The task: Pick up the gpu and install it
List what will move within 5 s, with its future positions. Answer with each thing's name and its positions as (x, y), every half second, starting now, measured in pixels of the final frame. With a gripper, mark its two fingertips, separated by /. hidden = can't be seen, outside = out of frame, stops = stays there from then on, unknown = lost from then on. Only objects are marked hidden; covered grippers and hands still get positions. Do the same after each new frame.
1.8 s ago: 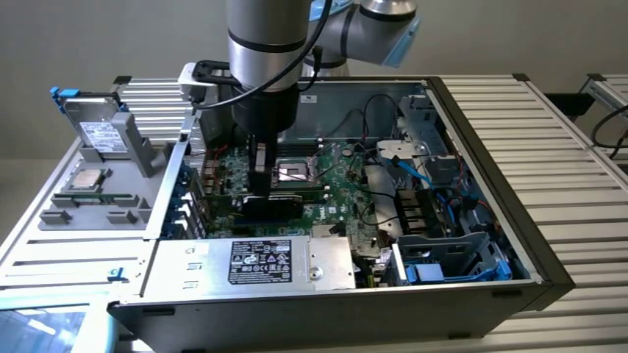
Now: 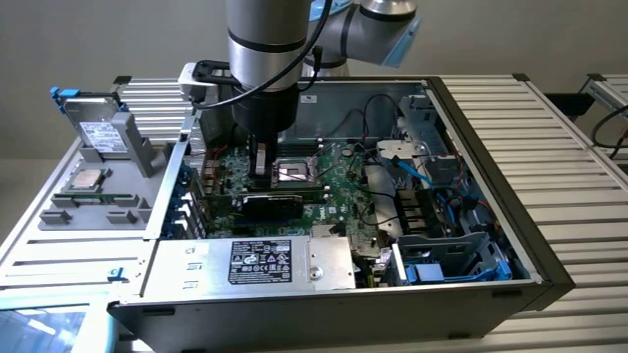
gripper: (262, 184)/(262, 185) (262, 184)/(262, 185) (261, 184)/(261, 185) (258, 184)/(258, 185) (256, 184)/(256, 185) (255, 185)/(255, 186) (251, 186)/(251, 187) (248, 188)/(248, 189) (247, 190)/(247, 191) (241, 191)/(241, 192) (239, 191)/(239, 192)

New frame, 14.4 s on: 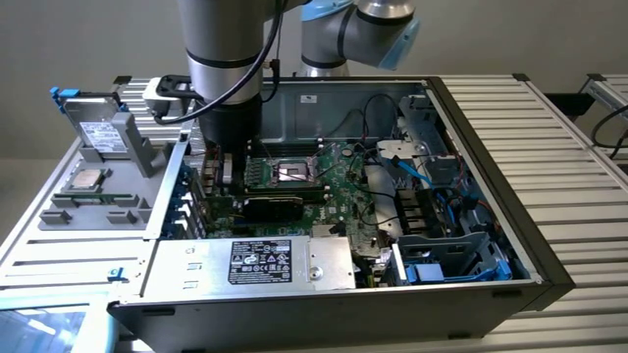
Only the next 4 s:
gripper: (237, 191)/(236, 192) (248, 191)/(247, 192) (263, 191)/(263, 191) (281, 190)/(281, 191) stops

